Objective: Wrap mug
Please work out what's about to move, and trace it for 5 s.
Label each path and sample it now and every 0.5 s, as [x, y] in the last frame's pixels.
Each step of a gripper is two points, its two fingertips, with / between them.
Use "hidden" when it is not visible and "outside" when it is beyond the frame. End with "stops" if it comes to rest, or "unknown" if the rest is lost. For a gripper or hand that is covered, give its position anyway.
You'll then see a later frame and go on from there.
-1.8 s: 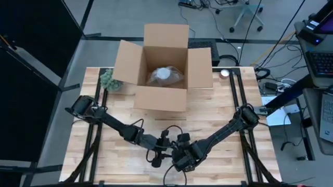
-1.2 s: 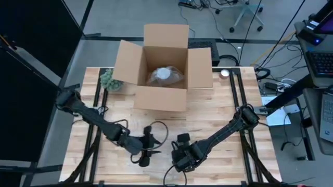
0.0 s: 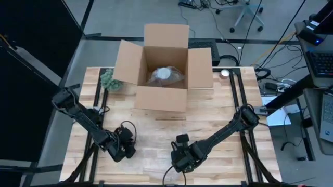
clear bubble wrap sheet: [160, 150] [161, 151] [164, 152] [168, 153] [169, 154] [169, 154] [170, 154] [170, 155] [170, 155] stops
left gripper: [133, 140]/[133, 146] [143, 143]/[142, 147] [159, 144]/[158, 146] [174, 145]/[173, 146] [175, 145]/[174, 147] [174, 145]/[174, 147] [173, 146]/[173, 148] [173, 146]/[172, 148] [174, 147]/[173, 149] [176, 151]/[176, 153] [178, 150]/[177, 152]
right gripper: [173, 148]/[175, 154] [172, 148]/[174, 154] [171, 148]/[173, 154] [170, 148]/[172, 155] [170, 149]/[171, 157] [170, 148]/[170, 158] [174, 151]/[174, 161] [183, 157]/[181, 167] [178, 155]/[175, 166] [176, 158]/[174, 166] [181, 155]/[178, 166]

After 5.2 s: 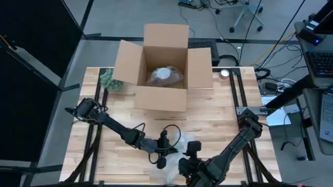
left gripper: [178, 150]/[178, 152] [178, 150]/[178, 152] [174, 148]/[173, 150] [162, 144]/[162, 147] [153, 142]/[152, 144] [151, 142]/[151, 144] [151, 142]/[151, 144] [150, 143]/[150, 145] [148, 144]/[147, 147] [144, 143]/[145, 150] [145, 149]/[145, 156]
right gripper: [183, 153]/[180, 166] [174, 154]/[173, 161] [171, 154]/[172, 158] stops

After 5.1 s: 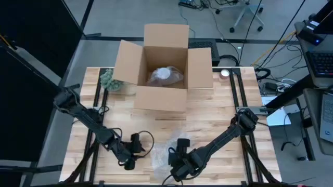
clear bubble wrap sheet: [171, 155] [171, 155] [173, 155] [175, 155] [176, 155] [177, 155] [178, 155] [178, 154] [180, 154] [181, 158] [180, 160]
left gripper: [145, 150]/[145, 157] [163, 151]/[162, 158] [168, 152]/[166, 159] [172, 152]/[170, 160] [176, 152]/[173, 160] [175, 151]/[172, 158] [176, 148]/[175, 156] [174, 145]/[173, 152] [160, 138]/[160, 146] [160, 140]/[159, 147] [163, 142]/[163, 149]
right gripper: [171, 154]/[172, 158] [171, 154]/[172, 158] [170, 154]/[170, 158] [169, 154]/[169, 159] [168, 155]/[169, 160] [170, 157]/[170, 161] [170, 158]/[171, 162] [171, 158]/[171, 162] [172, 160]/[173, 163] [176, 162]/[178, 164] [175, 161]/[177, 164]

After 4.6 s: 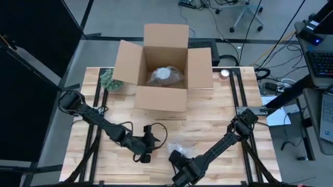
clear bubble wrap sheet: [181, 158] [179, 160] [178, 161] [176, 163] [176, 164] [176, 164] [177, 165] [177, 165] [176, 166] stops
left gripper: [160, 141]/[160, 148] [164, 142]/[163, 150] [168, 144]/[167, 151] [169, 144]/[168, 152] [166, 143]/[161, 149] [168, 149]/[165, 156] [169, 152]/[168, 159] stops
right gripper: [177, 162]/[179, 165] [174, 160]/[176, 163] [171, 159]/[173, 162] [170, 156]/[172, 159] [170, 156]/[172, 159] [171, 155]/[172, 158] [172, 154]/[173, 158] [169, 153]/[170, 157] [168, 159]/[169, 163] [164, 158]/[166, 163] [166, 155]/[168, 163]

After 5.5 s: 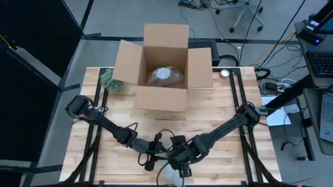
clear bubble wrap sheet: [174, 167] [174, 167] [174, 166] [178, 162] [181, 159] [182, 158] [182, 158] [180, 157] [179, 157] stops
right gripper: [168, 152]/[170, 163] [182, 159]/[183, 169] [180, 159]/[178, 164] [190, 160]/[189, 164] [200, 160]/[199, 164] [201, 169]/[200, 172] [201, 169]/[199, 173] [192, 158]/[189, 167] [187, 154]/[183, 164] [183, 151]/[179, 161] [180, 150]/[177, 161]

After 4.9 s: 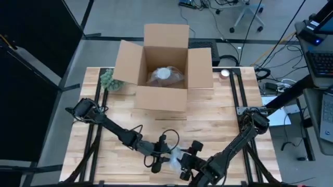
left gripper: [172, 153]/[170, 159] [172, 152]/[169, 158] [173, 150]/[171, 156] [174, 150]/[171, 157] [175, 150]/[172, 156] [177, 150]/[173, 156] [176, 150]/[173, 157] [176, 149]/[173, 156] [177, 148]/[175, 155] stops
right gripper: [181, 150]/[176, 159] [176, 149]/[175, 160] [175, 150]/[174, 159] [175, 150]/[174, 159] [176, 149]/[174, 160] [181, 156]/[180, 167] [175, 154]/[175, 165] [171, 152]/[171, 163] [172, 152]/[171, 163] [178, 149]/[177, 160] [183, 144]/[183, 156]

